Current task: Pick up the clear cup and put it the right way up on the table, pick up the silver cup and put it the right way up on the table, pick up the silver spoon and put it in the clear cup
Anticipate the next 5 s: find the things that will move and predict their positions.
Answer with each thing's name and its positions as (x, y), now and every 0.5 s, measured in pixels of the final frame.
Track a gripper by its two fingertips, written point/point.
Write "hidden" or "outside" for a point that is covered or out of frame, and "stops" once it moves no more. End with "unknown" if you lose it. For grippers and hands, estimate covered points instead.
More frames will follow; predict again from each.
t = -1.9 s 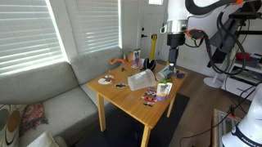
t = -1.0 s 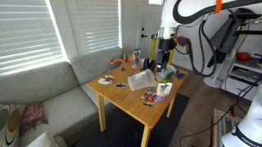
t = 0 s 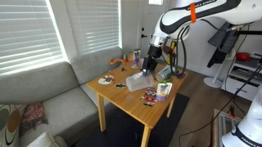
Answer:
clear plastic cup: (140, 81) (139, 76) (143, 74) (147, 74) (148, 74) (146, 74) (143, 75) stops
gripper: (148, 76)/(144, 76) (145, 74)/(145, 74) (148, 72)/(148, 72) (157, 73)/(157, 73) (158, 73)/(158, 73) (155, 70)/(155, 70) (151, 71)/(154, 75) (149, 63)/(152, 71) (162, 59)/(162, 63) (171, 66)/(167, 67) (171, 66)/(166, 64)

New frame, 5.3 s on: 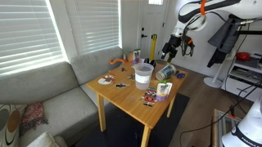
gripper: (169, 63)/(163, 60) (171, 65)/(165, 62) (172, 69)/(166, 67) (169, 70)/(166, 69) (165, 68)/(165, 68) (163, 71)/(163, 71) (163, 72)/(160, 74) (166, 66)/(160, 71) (169, 55)/(162, 58) (169, 54)/(162, 57) (159, 49)/(154, 53)

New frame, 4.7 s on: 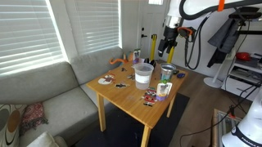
gripper: (168, 53)/(161, 57) (155, 49)/(151, 54) (143, 55)/(143, 60) (140, 61)/(141, 66) (140, 65)/(141, 70) (139, 65)/(140, 70) (137, 62)/(138, 67) (134, 64)/(135, 69) (133, 68)/(134, 73) (133, 71)/(135, 75) (134, 74)/(135, 77)

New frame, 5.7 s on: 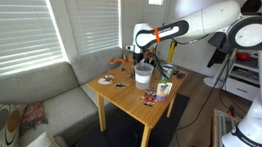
silver spoon: (134, 74) (134, 68) (133, 59) (131, 52) (133, 51) (135, 51) (139, 53) (139, 60) (138, 67) (139, 69) (139, 70)
gripper: (136, 74)/(136, 75) (136, 69)/(136, 70) (135, 60)/(135, 60) (131, 53)/(131, 54) (132, 52)/(132, 53) (130, 51)/(131, 51) (139, 54)/(140, 54) (139, 61)/(140, 61) (138, 67)/(139, 67) (138, 69)/(139, 70) (139, 68)/(140, 69)

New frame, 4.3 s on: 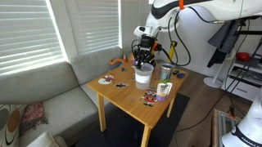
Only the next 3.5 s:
gripper: (138, 69)/(139, 69) (139, 69)/(140, 69) (138, 68)/(142, 69) (135, 66)/(146, 68) (134, 59)/(147, 62) (136, 46)/(146, 49) (142, 44)/(147, 47) (151, 45)/(152, 49)

